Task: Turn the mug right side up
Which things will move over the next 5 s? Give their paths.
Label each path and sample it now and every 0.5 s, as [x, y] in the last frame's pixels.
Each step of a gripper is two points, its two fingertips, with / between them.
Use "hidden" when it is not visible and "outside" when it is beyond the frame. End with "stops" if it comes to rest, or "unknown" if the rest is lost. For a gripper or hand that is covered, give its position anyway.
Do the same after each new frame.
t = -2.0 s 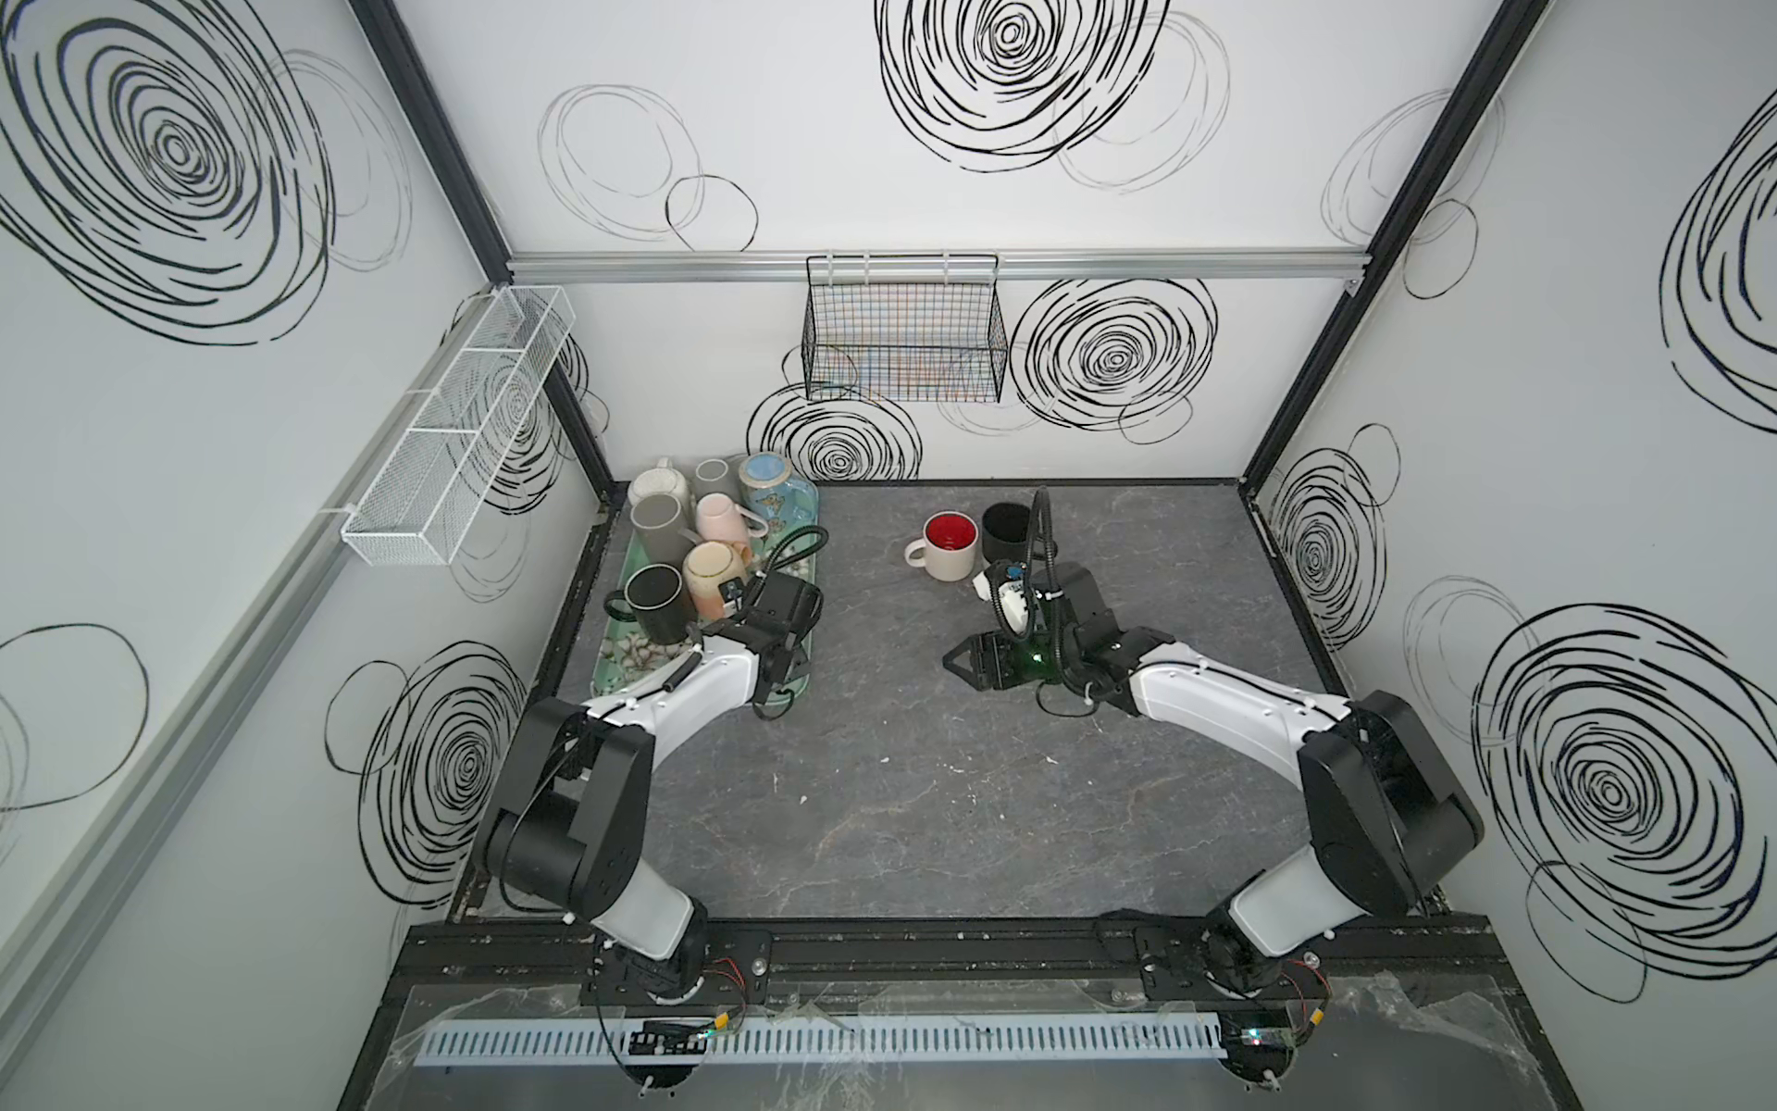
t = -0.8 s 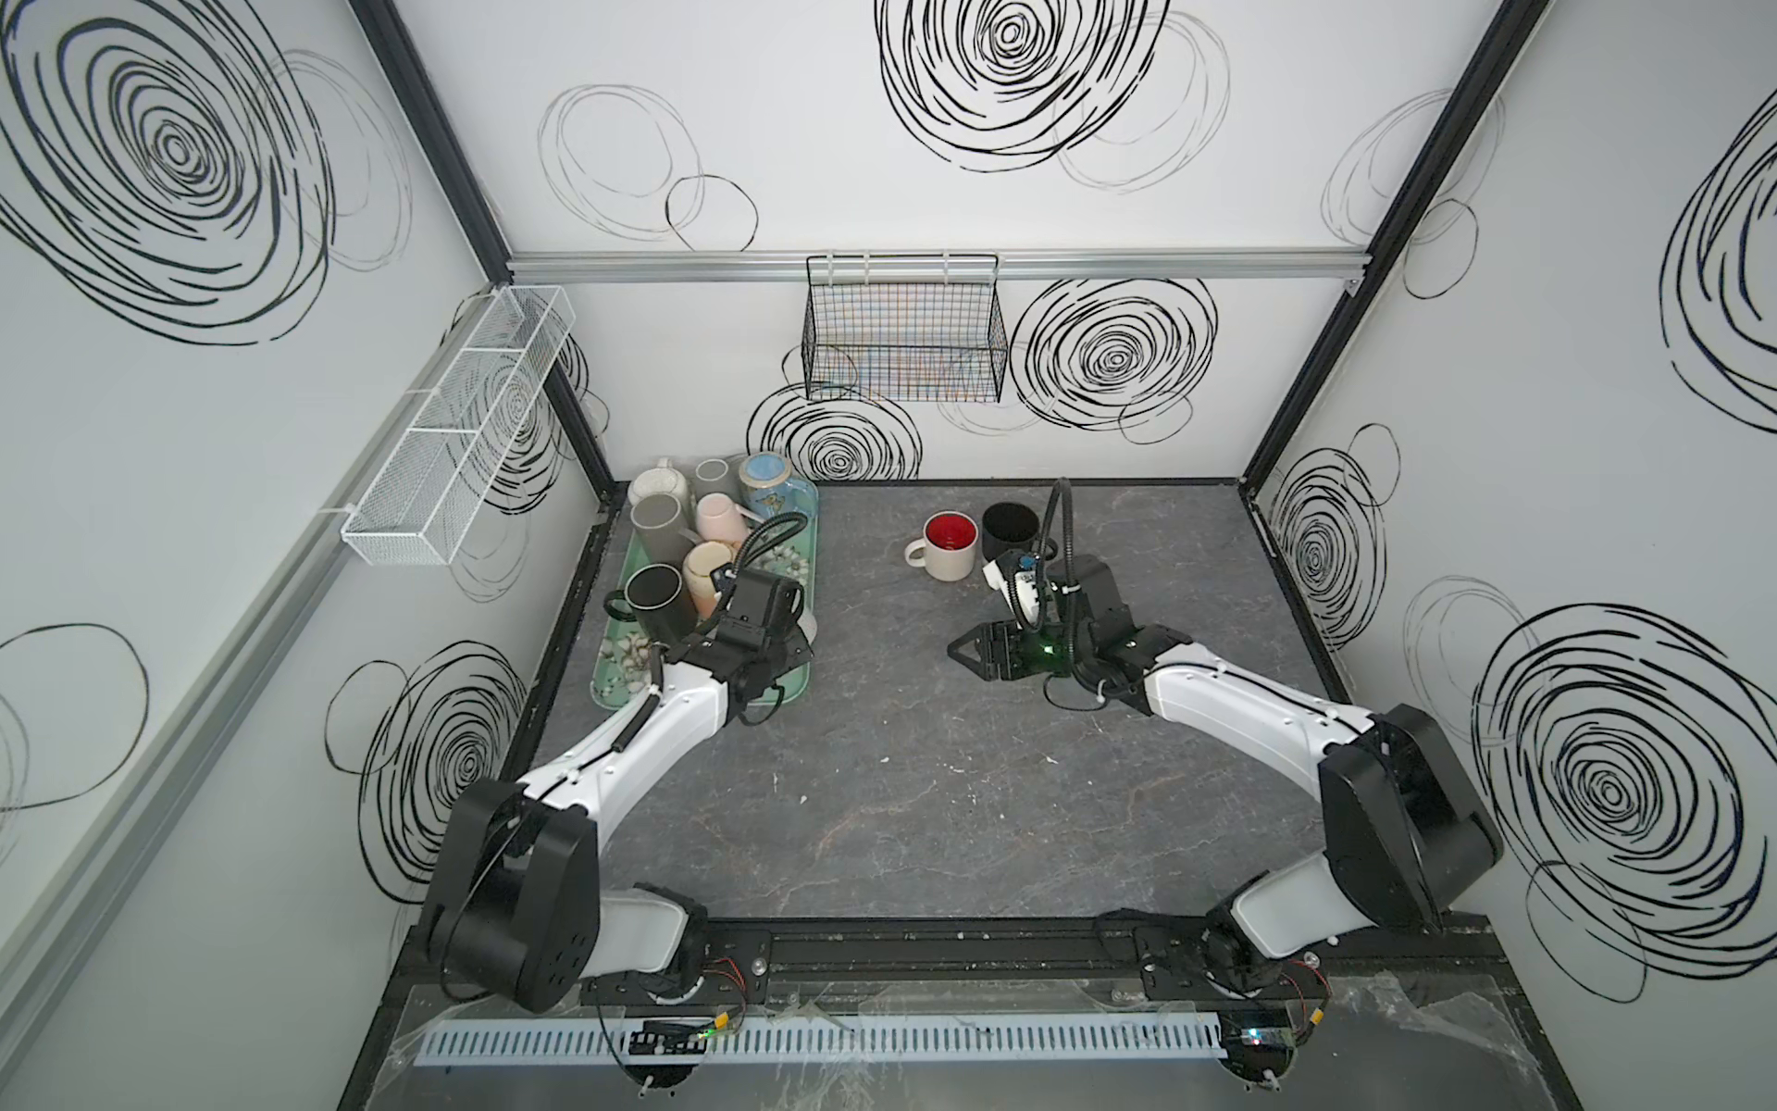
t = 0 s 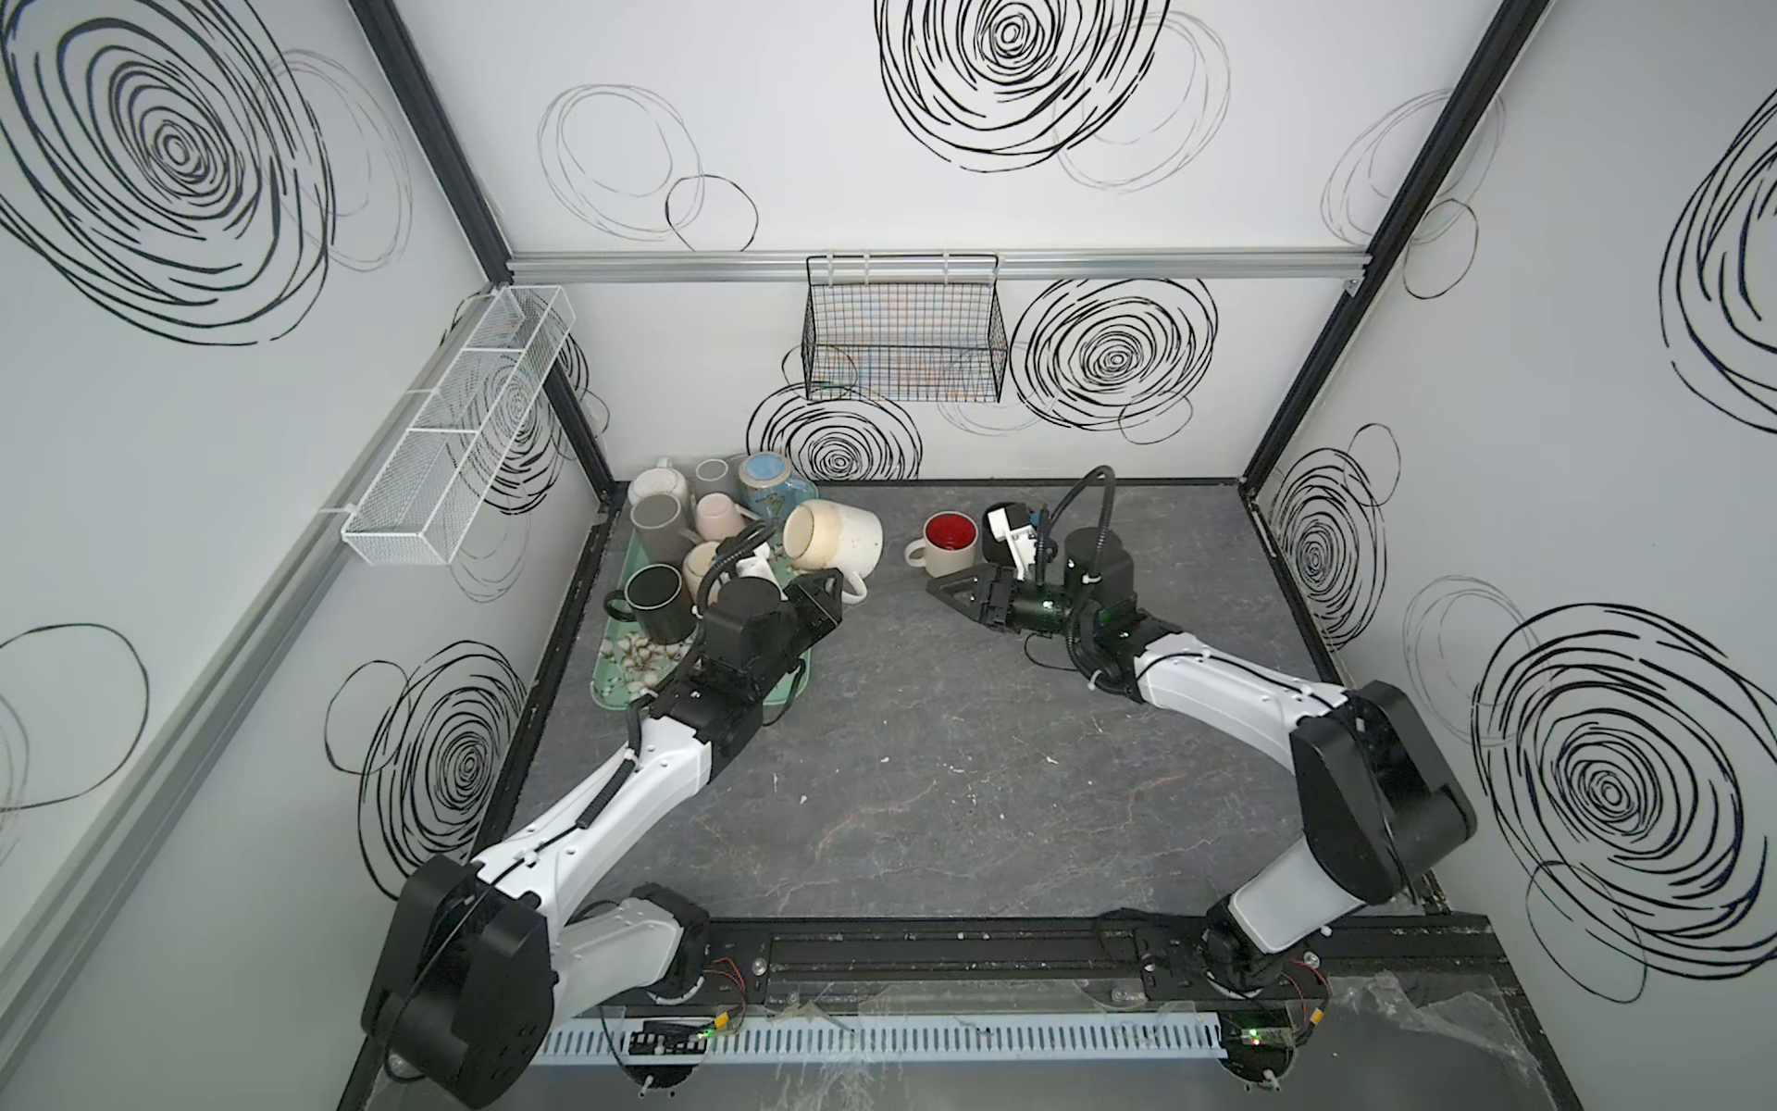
cream mug: [833, 542] [840, 539] [850, 533] [854, 533] [859, 533] [889, 549] [935, 575] [982, 600] [1001, 605] [1014, 605] [1014, 594]
robot's left gripper: [831, 578]/[838, 573] [844, 581]/[849, 574] [852, 574]/[857, 568] [854, 574]/[858, 568] [856, 578]/[863, 571] [853, 562]/[868, 553] [852, 579]/[873, 570] [888, 600]/[911, 591] [942, 614]/[968, 610] [952, 617]/[978, 614] [950, 626]/[974, 623]
robot's right gripper: [927, 589]/[940, 594] [872, 581]/[877, 594] [865, 570]/[867, 583] [862, 572]/[862, 577] [869, 571]/[870, 574] [909, 578]/[913, 579] [951, 580]/[956, 574] [1012, 623]/[1016, 615] [1059, 637]/[1063, 628] [1053, 624]/[1057, 615] [1049, 601]/[1060, 576]

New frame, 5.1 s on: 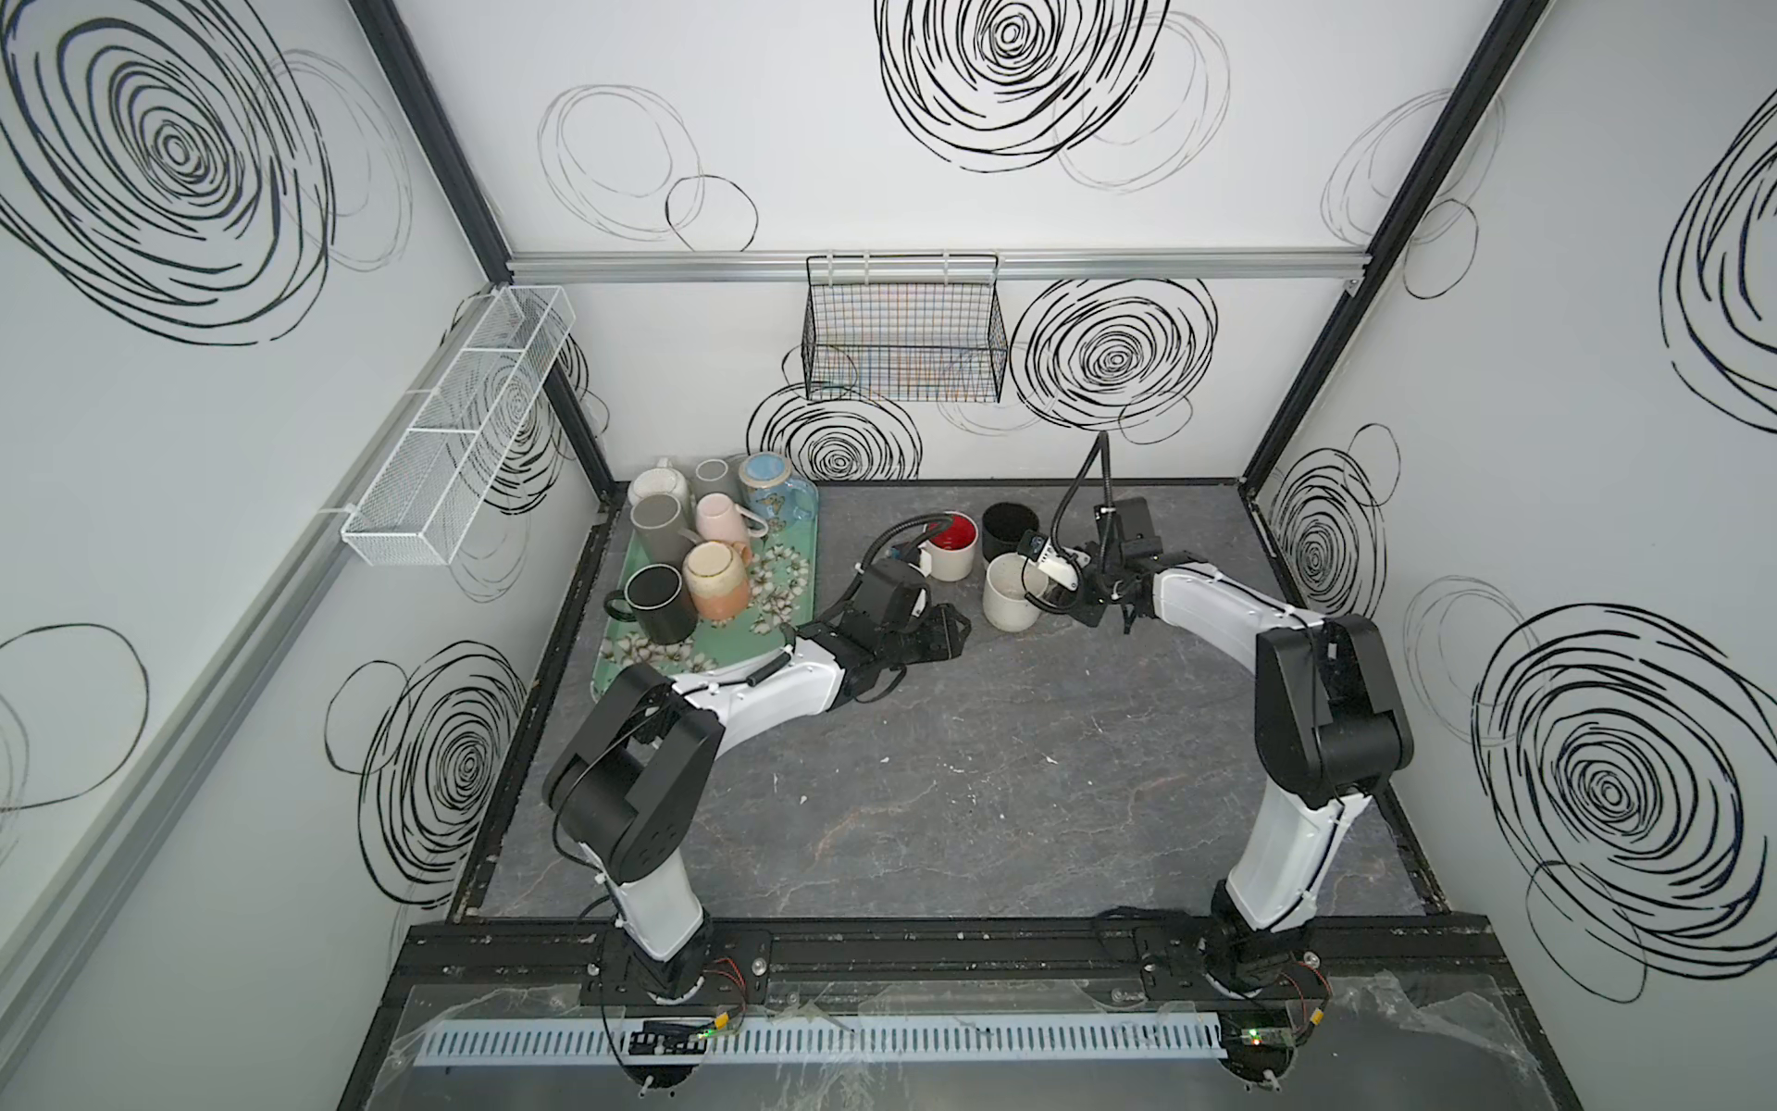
black mug: [655, 603] [655, 603] [655, 603] hidden [661, 603] [661, 603] [666, 609] [692, 642] [727, 655] stops
robot's left gripper: [948, 629]/[973, 626] [938, 619]/[965, 617] [824, 572]/[858, 567] [661, 573]/[704, 559] [627, 570]/[668, 555] [624, 572]/[665, 558] [629, 581]/[665, 562] [639, 620]/[674, 596] [681, 625]/[718, 603] [658, 630]/[687, 611] [670, 683]/[697, 664]
robot's right gripper: [1051, 596]/[1062, 571] [1063, 584]/[1076, 560] [1066, 546]/[1086, 521] [972, 583]/[991, 556] [862, 659]/[874, 632] [827, 671]/[838, 646] [825, 674]/[835, 651] [824, 676]/[835, 655] [815, 691]/[828, 674] [773, 716]/[786, 699] [736, 700]/[749, 687]

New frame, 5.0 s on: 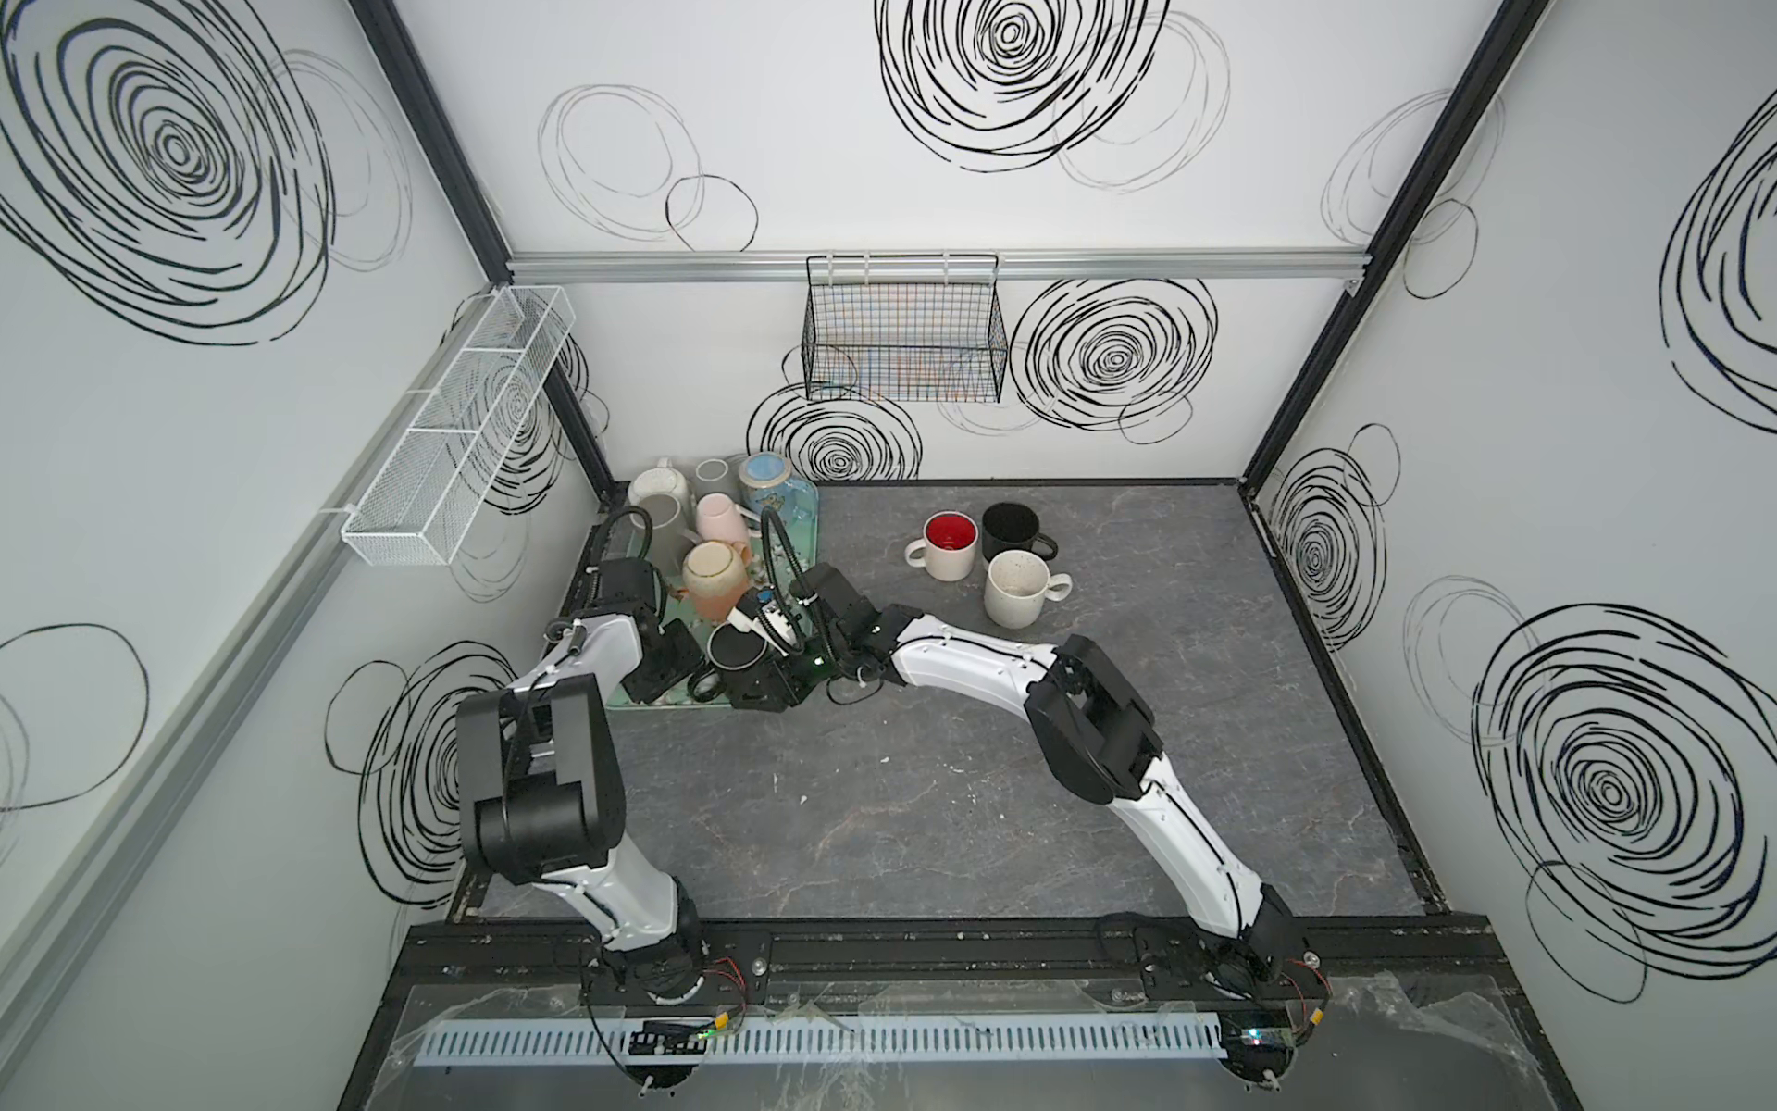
black mug: [736, 661] [741, 650] [744, 650] [744, 650] [744, 650] [742, 638] [775, 574] [869, 488] [941, 457] [975, 447] [987, 452]
robot's left gripper: [670, 683]/[697, 664] [699, 701]/[727, 684] [677, 658]/[712, 641] [728, 679]/[763, 667] [736, 680]/[760, 673] [737, 679]/[747, 676] [762, 602]/[772, 599] [883, 527]/[893, 527] [952, 490]/[960, 493] [978, 496]/[985, 500] [993, 506]/[999, 510]
robot's right gripper: [736, 700]/[749, 687] [762, 666]/[775, 658] [800, 649]/[814, 643] [838, 626]/[854, 619] [840, 625]/[855, 619] [846, 620]/[862, 613] [874, 584]/[890, 577] [946, 533]/[959, 525] [983, 521]/[987, 507] [998, 503]/[997, 493] [986, 507]/[982, 500]

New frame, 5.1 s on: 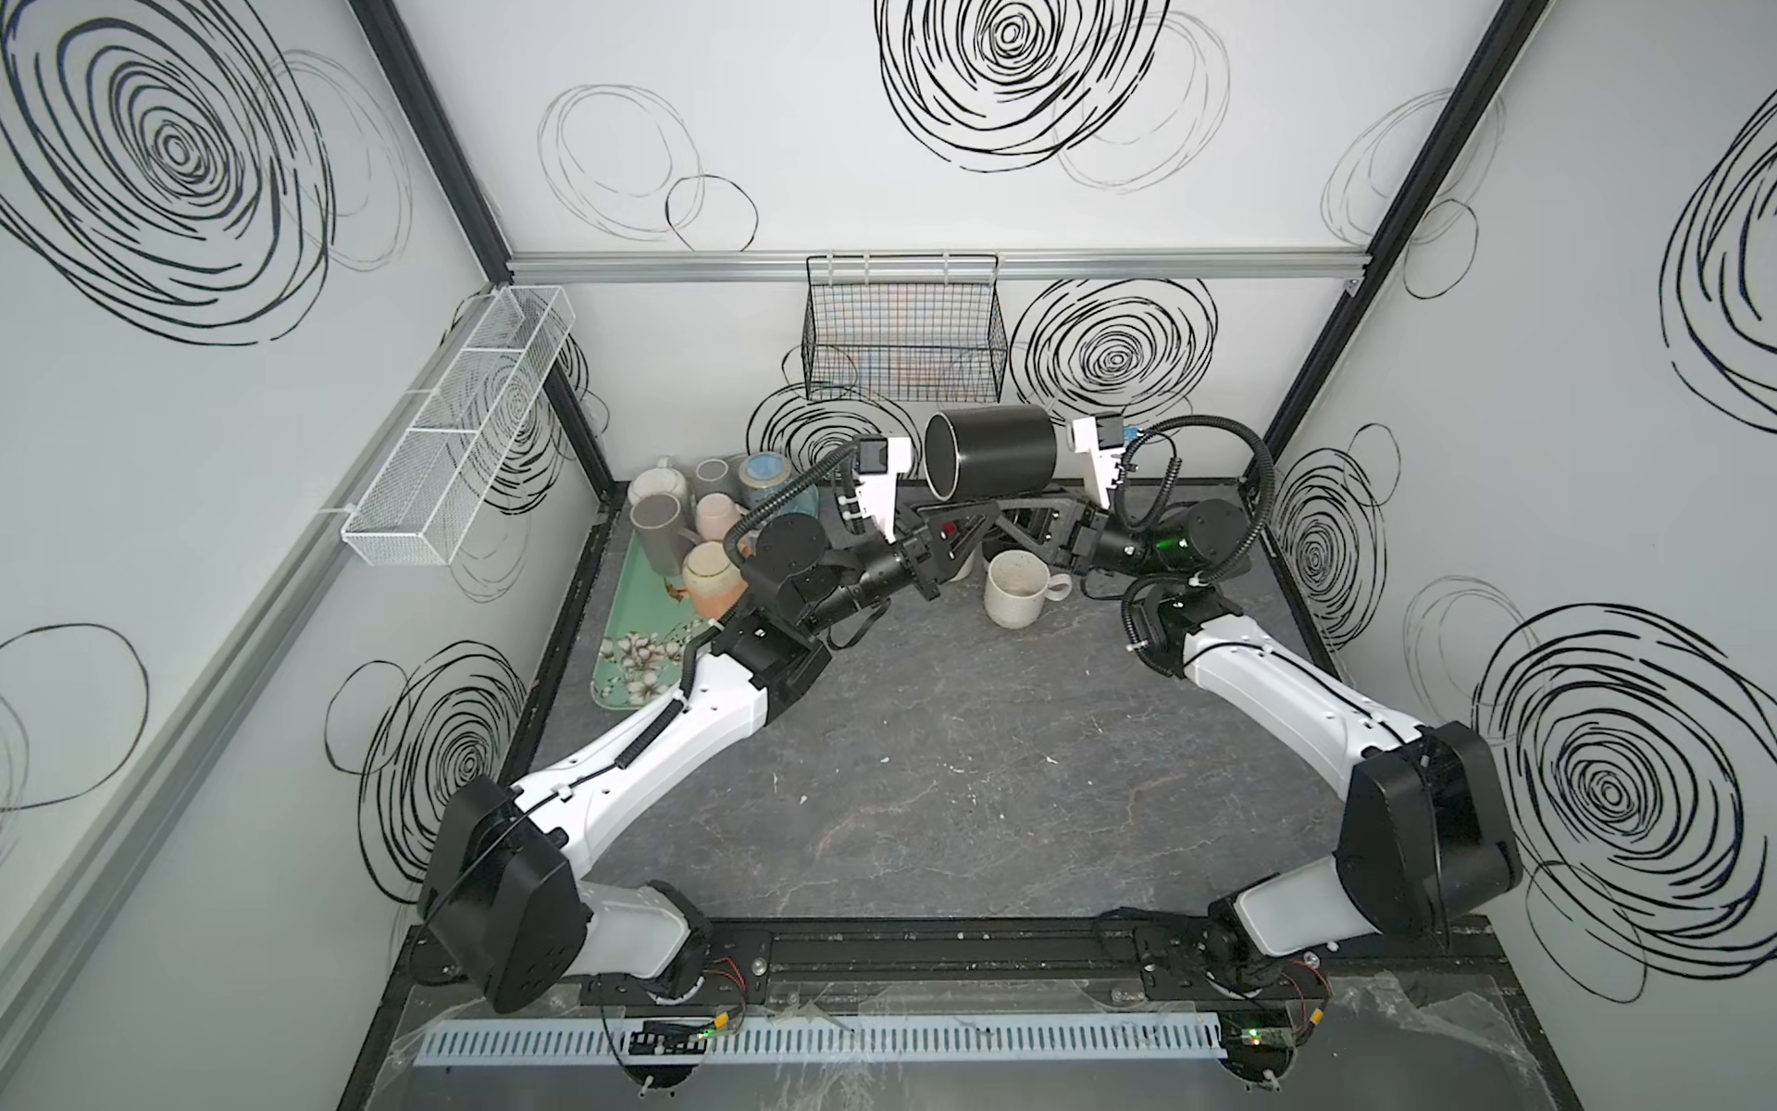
black mug: [989, 453] [983, 453] [975, 477] [975, 512] [979, 590] [1002, 654] [1019, 669] [1025, 655] [1030, 639] stops
robot's left gripper: [994, 506]/[999, 510] [983, 503]/[989, 507] [951, 524]/[965, 533] [916, 520]/[935, 528] [915, 543]/[934, 546] [922, 562]/[940, 564] [926, 573]/[944, 574] [916, 581]/[934, 582] [907, 583]/[925, 583] [899, 581]/[918, 582] [766, 548]/[804, 538]
robot's right gripper: [985, 508]/[981, 502] [979, 508]/[978, 505] [979, 528]/[980, 523] [997, 555]/[1001, 549] [1015, 617]/[1019, 608] [1036, 676]/[1039, 667] [1058, 687]/[1060, 678] [1055, 661]/[1057, 653] [1066, 644]/[1071, 629] [1065, 636]/[1071, 615] [1057, 609]/[1072, 575]

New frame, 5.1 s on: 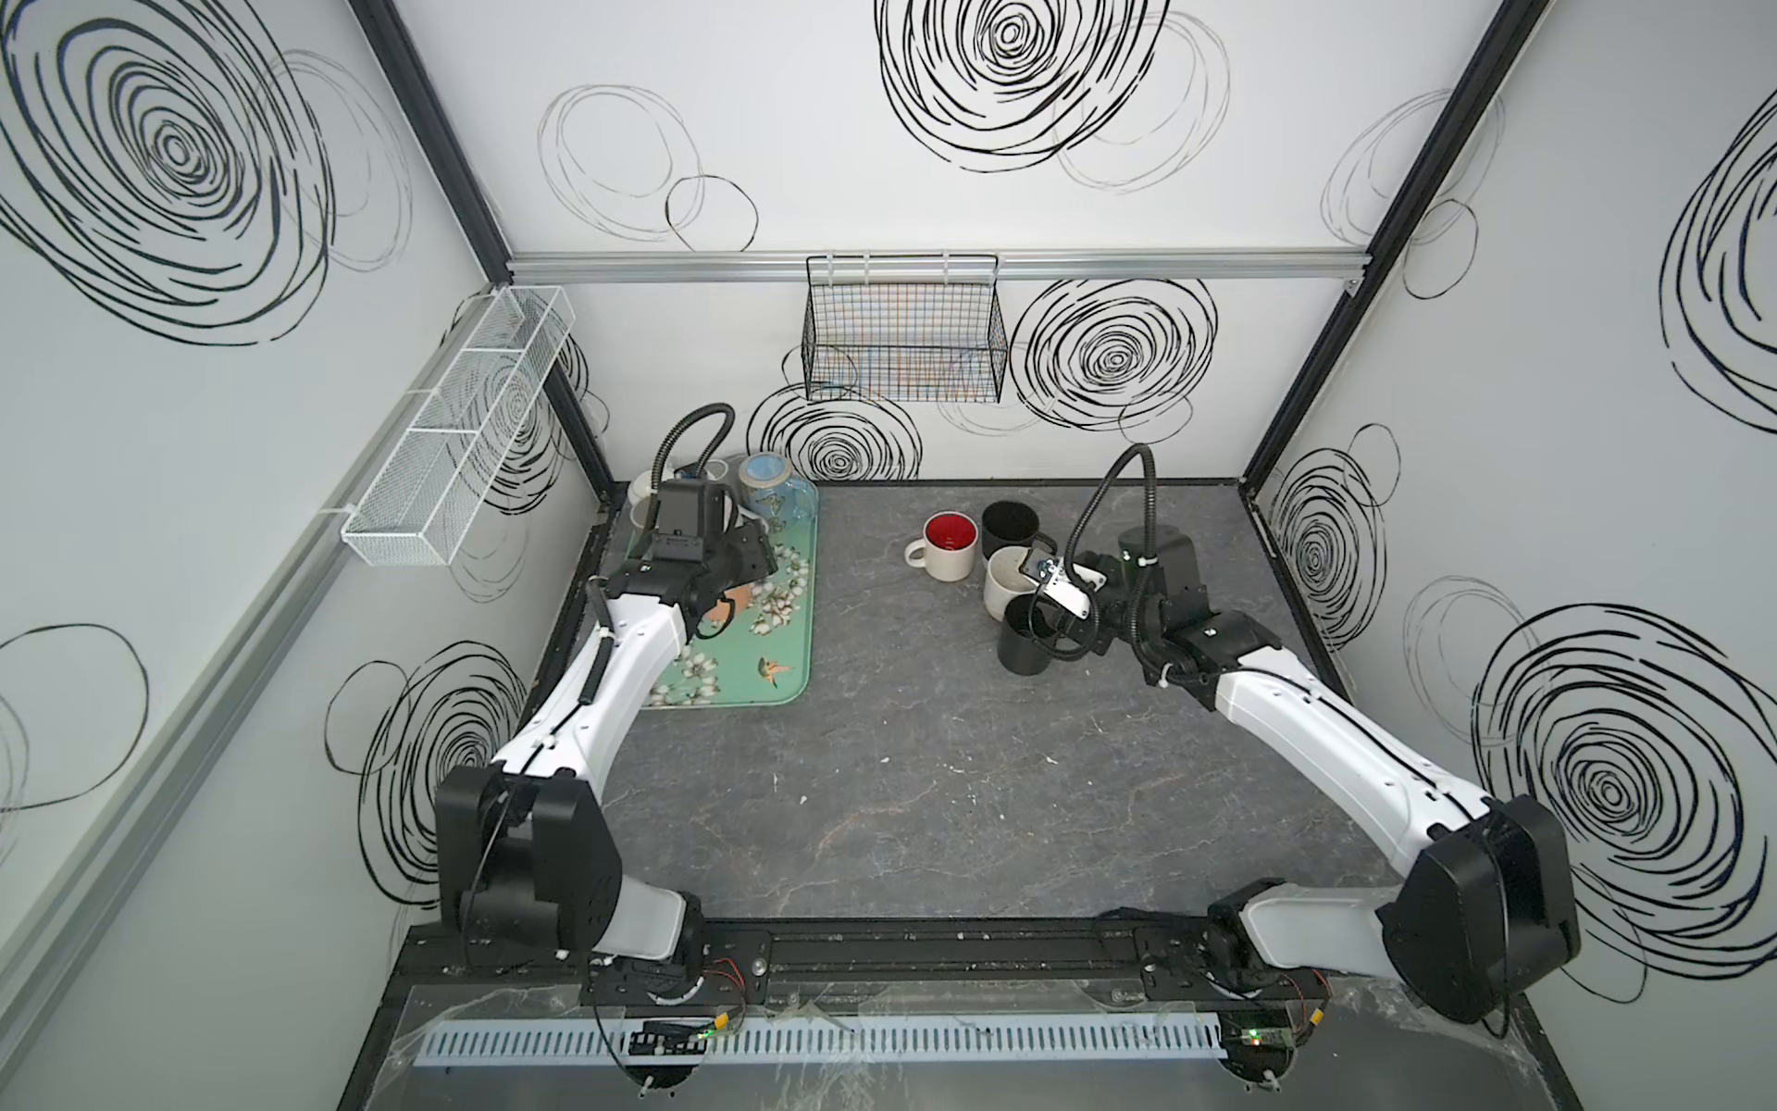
peach and cream mug: [714, 580] [716, 583] [716, 583] [743, 589] [773, 615] [775, 624] [773, 629] [758, 638] [747, 627] [770, 613] [770, 611]
robot's left gripper: [724, 558]/[768, 544] [673, 559]/[719, 544] [690, 554]/[733, 543] [725, 551]/[765, 547] [766, 579]/[805, 588] [779, 594]/[818, 598] [792, 689]/[826, 684] [732, 691]/[762, 673] [710, 666]/[740, 648] stops
robot's right gripper: [1039, 604]/[1057, 568] [959, 607]/[980, 574] [910, 587]/[925, 573] [885, 606]/[898, 594] [870, 597]/[885, 589] [813, 563]/[827, 555] [782, 590]/[792, 584] [778, 606]/[781, 602] [776, 631]/[777, 629] [766, 658]/[771, 653] [770, 618]/[790, 609]

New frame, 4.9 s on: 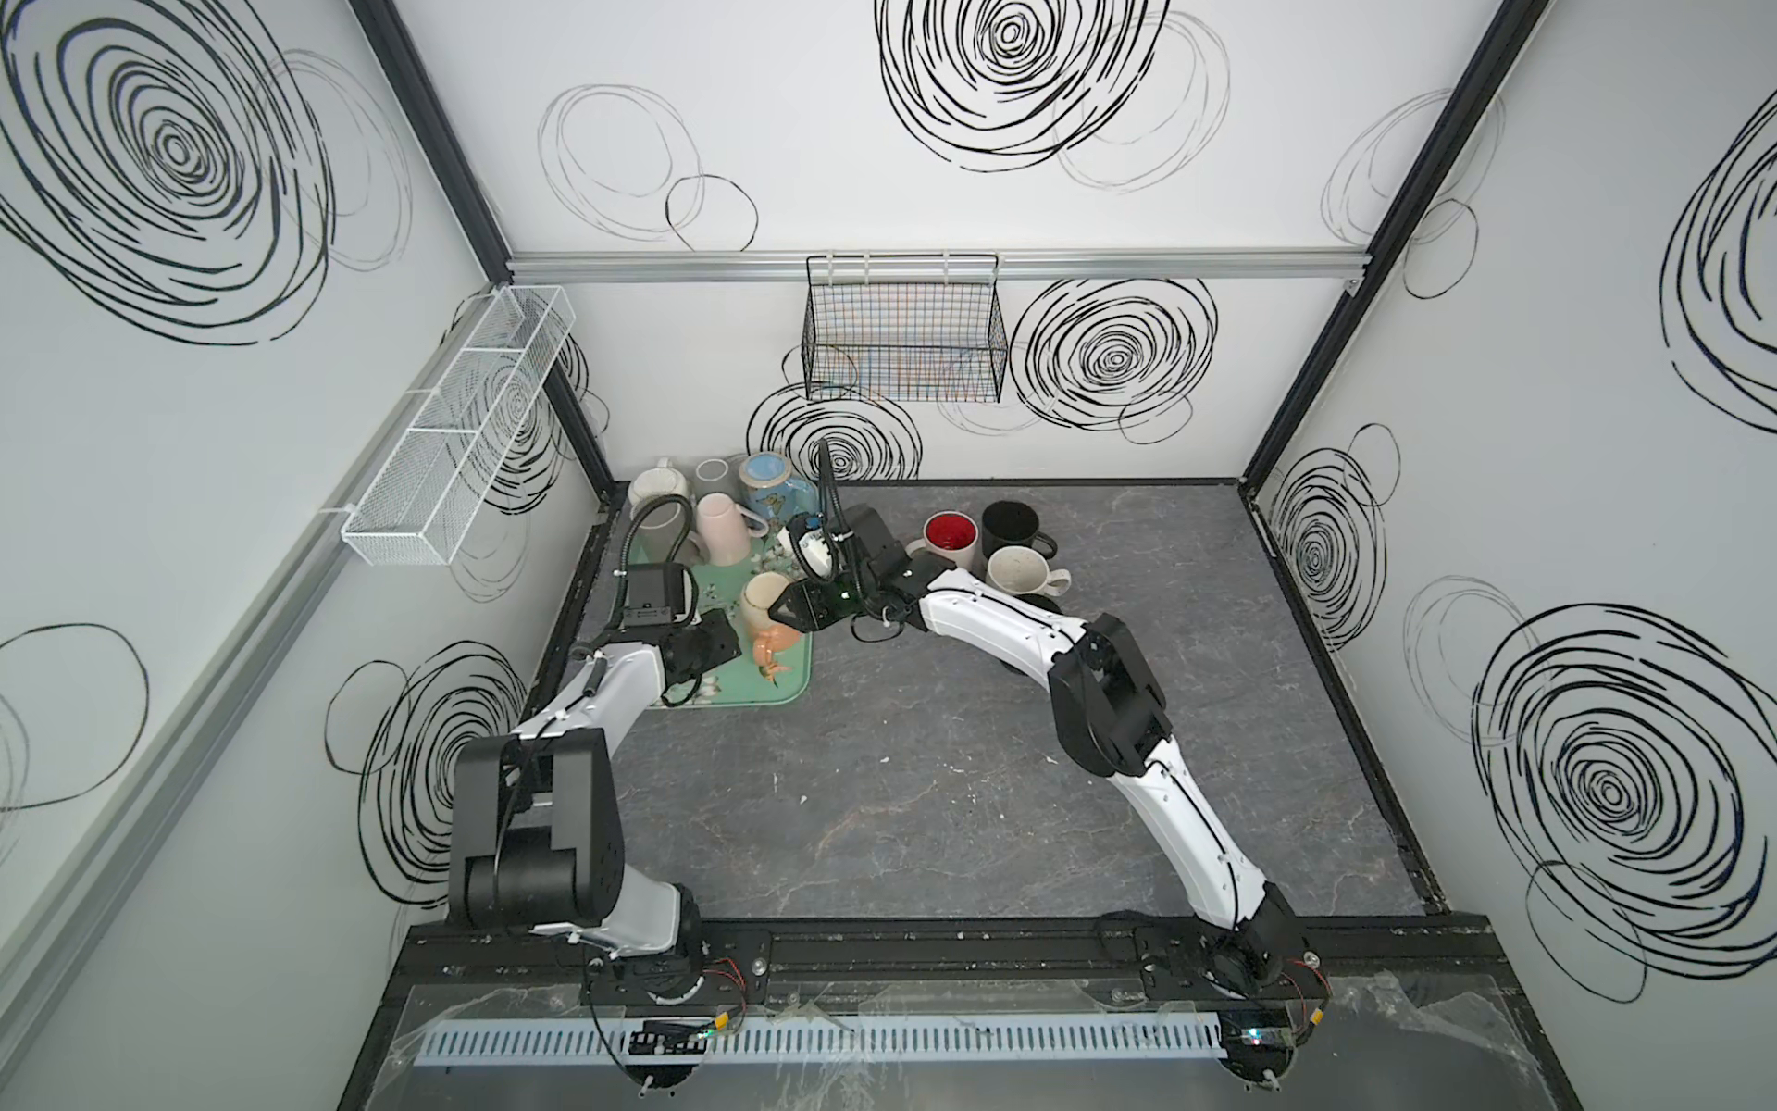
peach and cream mug: [772, 611] [767, 608] [769, 602] [774, 593] [775, 592] [777, 587] [782, 563] [785, 533] [780, 492] stops
robot's left gripper: [711, 651]/[739, 637] [749, 661]/[766, 651] [749, 662]/[764, 654] [747, 672]/[763, 663] [742, 675]/[758, 666] [738, 671]/[754, 661] [731, 649]/[749, 637] [734, 596]/[754, 581] [788, 552]/[801, 546] [790, 550]/[800, 545] [806, 553]/[816, 547]
robot's right gripper: [771, 615]/[787, 606] [756, 639]/[784, 628] [765, 639]/[783, 631] [784, 633]/[805, 624] [787, 621]/[802, 614] [790, 615]/[797, 612] [799, 611]/[806, 609] [799, 562]/[805, 559] [803, 538]/[806, 534] stops

